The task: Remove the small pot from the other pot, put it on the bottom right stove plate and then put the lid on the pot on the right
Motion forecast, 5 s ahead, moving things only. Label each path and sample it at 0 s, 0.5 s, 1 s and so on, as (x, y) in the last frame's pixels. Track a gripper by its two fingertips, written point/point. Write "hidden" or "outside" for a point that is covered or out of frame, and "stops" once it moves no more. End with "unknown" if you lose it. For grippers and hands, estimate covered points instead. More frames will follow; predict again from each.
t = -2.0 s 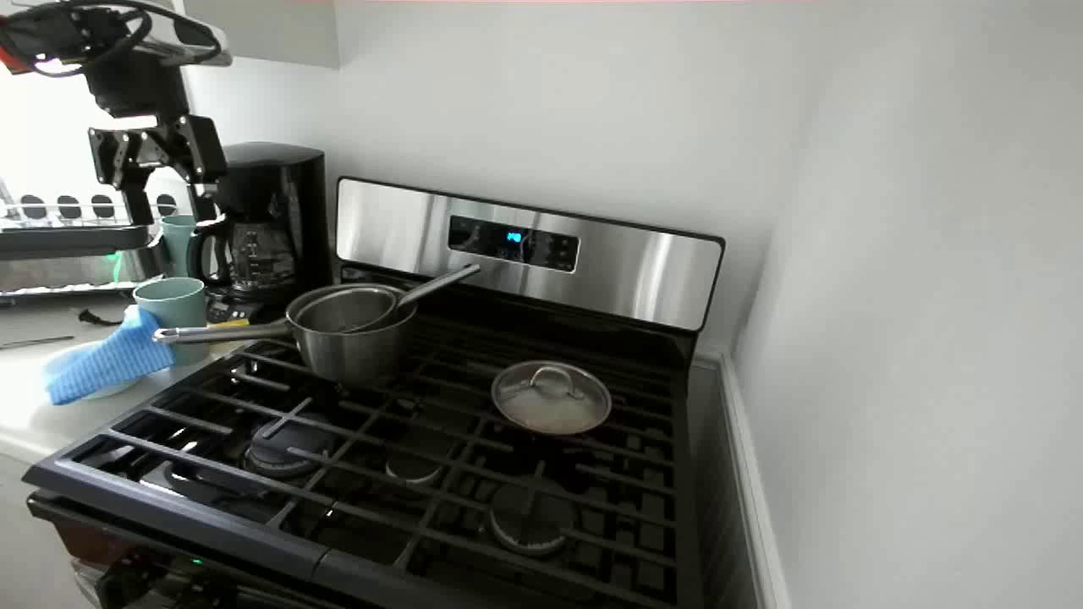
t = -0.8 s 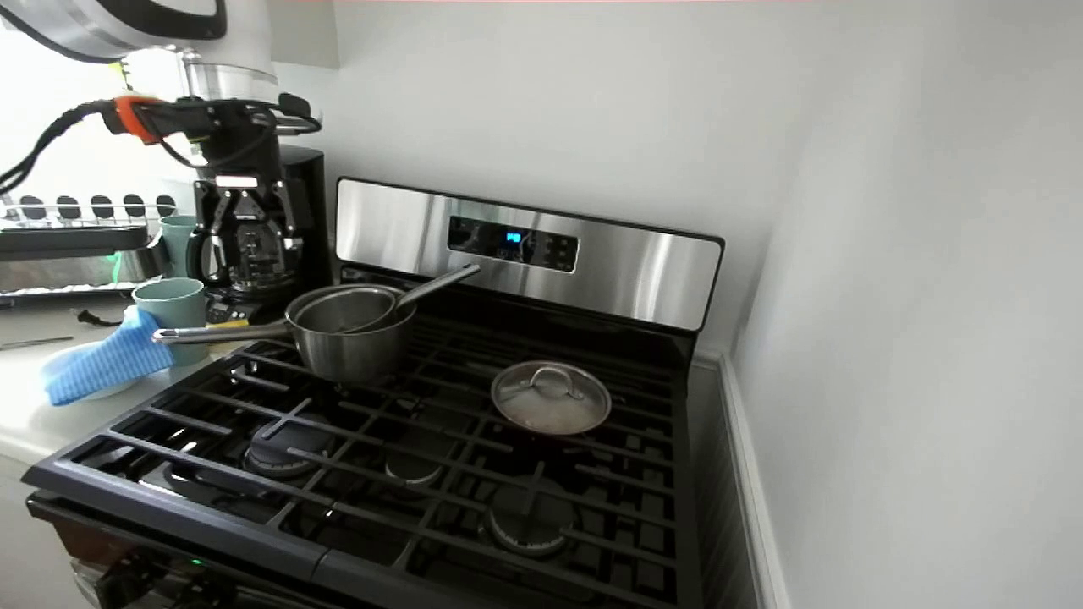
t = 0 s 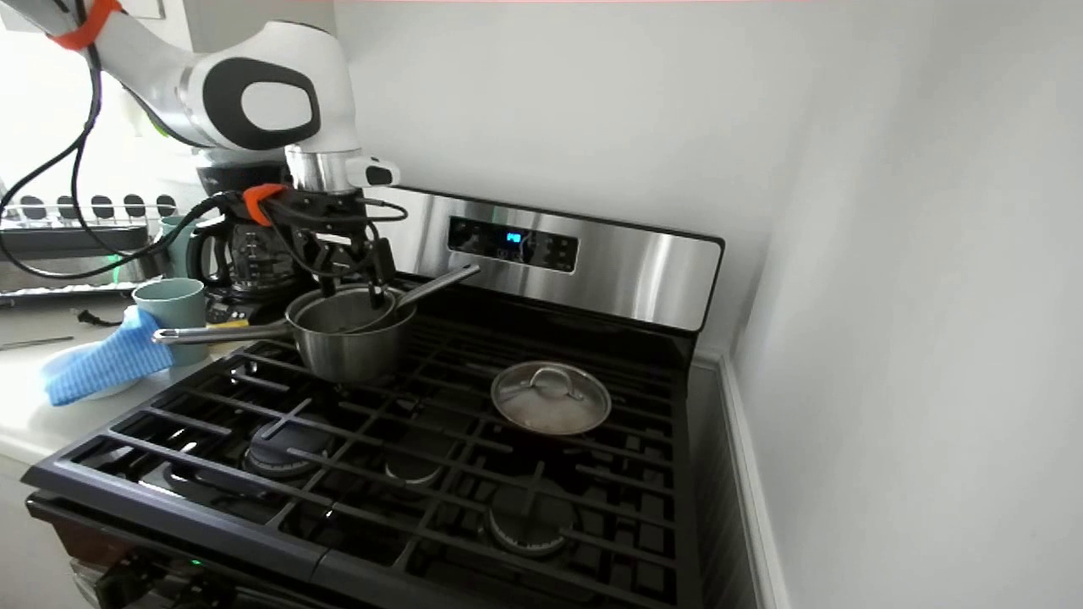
small steel saucepan: (357, 316) (357, 316) (357, 316) (357, 316) (357, 316) (357, 315) (355, 307) (353, 286) (352, 264) (350, 260) (338, 277)
gripper: (378, 307)/(333, 298) (389, 321)/(347, 307) (387, 328)/(356, 316) (386, 327)/(378, 324) (385, 327)/(381, 326) (385, 326)/(381, 325) (379, 317)/(375, 315) (373, 293)/(370, 291) (376, 268)/(372, 266) (362, 267)/(360, 264) (344, 289)/(343, 286)

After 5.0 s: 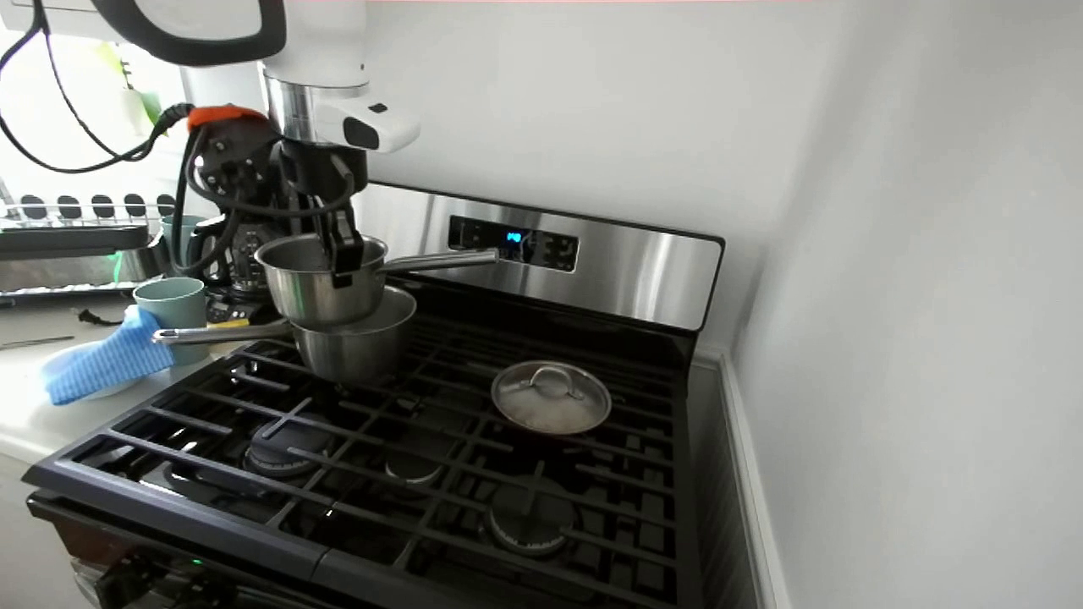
small steel saucepan: (338, 277) (369, 298) (415, 324) (460, 369) (487, 403) (513, 428) (538, 457) (552, 465) stops
gripper: (344, 289)/(343, 286) (358, 310)/(357, 307) (411, 335)/(410, 331) (447, 391)/(447, 387) (477, 430)/(476, 425) (506, 458)/(506, 452) (524, 490)/(524, 484) (541, 502)/(541, 496) (550, 526)/(550, 489) (561, 493)/(559, 429) (523, 370)/(523, 328)

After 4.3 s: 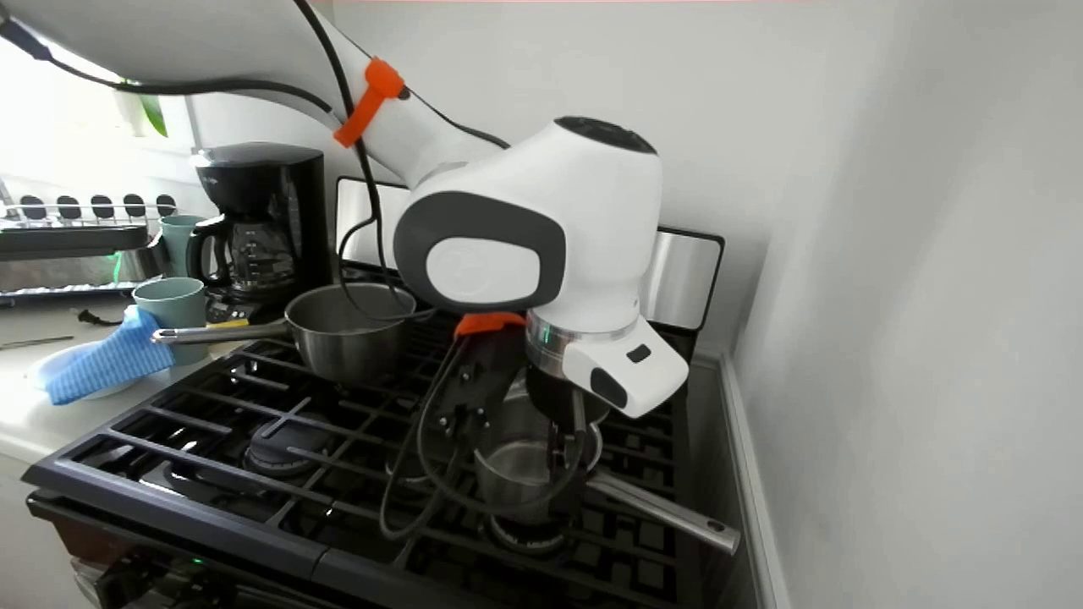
steel pot lid: (552, 398) (552, 398) (552, 398) (552, 398) (552, 398) (552, 398) (552, 398) (552, 395) (553, 391) (556, 374) (565, 344)
gripper: (560, 517)/(560, 458) (539, 405)/(537, 357) (502, 345)/(503, 309) (515, 364)/(517, 325) (533, 381)/(537, 339) (541, 387)/(542, 345) (549, 392)/(551, 355) (553, 385)/(553, 371) (554, 382)/(554, 377) (556, 367)/(556, 363) (565, 331)/(565, 327)

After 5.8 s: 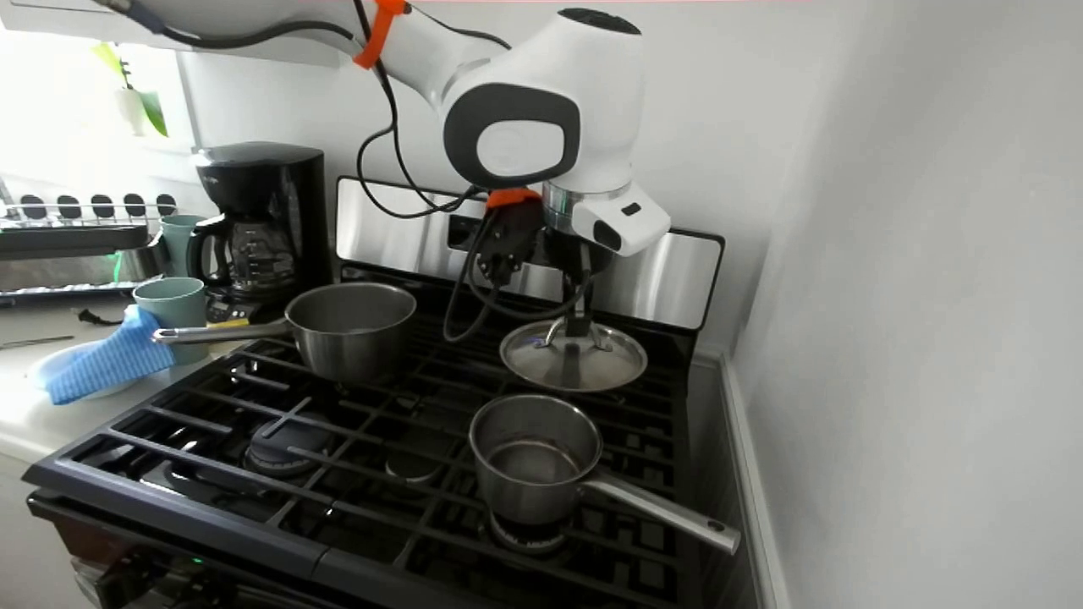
steel pot lid: (574, 354) (551, 378) (536, 403) (532, 421) (534, 431) (537, 439) (535, 442) stops
gripper: (573, 342)/(573, 337) (553, 361)/(552, 355) (536, 389)/(535, 383) (535, 405)/(535, 398) (537, 413)/(537, 407) (542, 424)/(542, 417) (541, 433)/(542, 413) (541, 450)/(544, 396) (541, 454)/(545, 390) (556, 436)/(562, 374) (559, 383)/(568, 334)

